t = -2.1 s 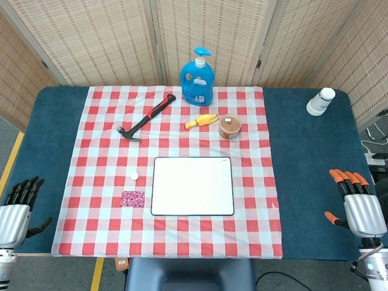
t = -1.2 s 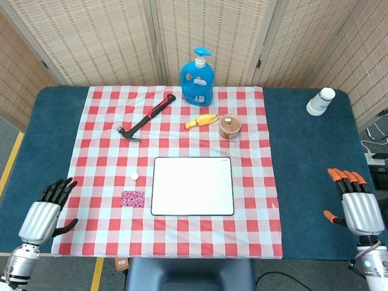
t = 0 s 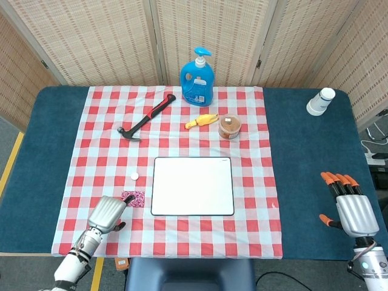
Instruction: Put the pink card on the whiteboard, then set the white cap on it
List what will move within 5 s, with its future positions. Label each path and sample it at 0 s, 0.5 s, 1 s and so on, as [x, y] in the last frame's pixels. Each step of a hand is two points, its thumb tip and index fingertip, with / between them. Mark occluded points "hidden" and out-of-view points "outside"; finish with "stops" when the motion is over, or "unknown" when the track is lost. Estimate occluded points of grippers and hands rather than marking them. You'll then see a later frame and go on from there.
pink patterned card: [133, 199] [133, 199] [133, 199] [133, 199] [133, 199] [133, 199] [134, 198] [155, 194] [173, 190] [184, 184] [187, 184]
left robot hand: [124, 224]/[134, 196] [126, 213]/[133, 187] [127, 213]/[132, 187] [128, 212]/[133, 187] [129, 209]/[134, 187] [130, 208]/[134, 186] [131, 207]/[135, 186] [149, 202]/[156, 181] [168, 197]/[175, 176] [181, 192]/[187, 171] [175, 186]/[181, 165]
right robot hand: [320, 215]/[321, 173] [321, 215]/[323, 173] [321, 215]/[323, 172] [321, 215]/[324, 172] [321, 215]/[324, 171] [322, 214]/[325, 171] [323, 214]/[326, 171] [324, 214]/[328, 170] [325, 213]/[330, 170] [326, 212]/[331, 168] [328, 211]/[333, 167]

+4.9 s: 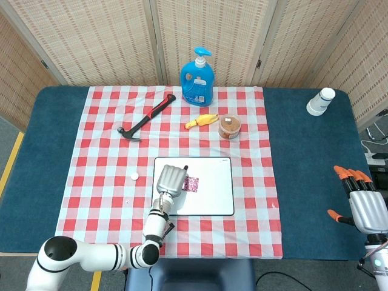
left robot hand: [181, 189]/[187, 167] [152, 178]/[159, 156] [145, 181]/[153, 160] [140, 181]/[145, 161] [135, 181]/[140, 160] [134, 181]/[138, 162] [134, 182]/[138, 163] stops

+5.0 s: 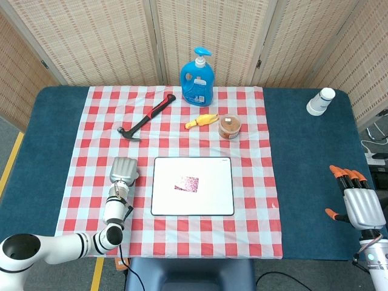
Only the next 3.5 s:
small white cap: [135, 175] [149, 173] [179, 180] [189, 182] stops
left robot hand: [134, 181]/[136, 165] [146, 179]/[150, 164] [176, 185]/[181, 170] [187, 187]/[193, 172] [185, 186]/[190, 169] [184, 186]/[189, 165] [160, 179]/[163, 154] [110, 199]/[111, 166]

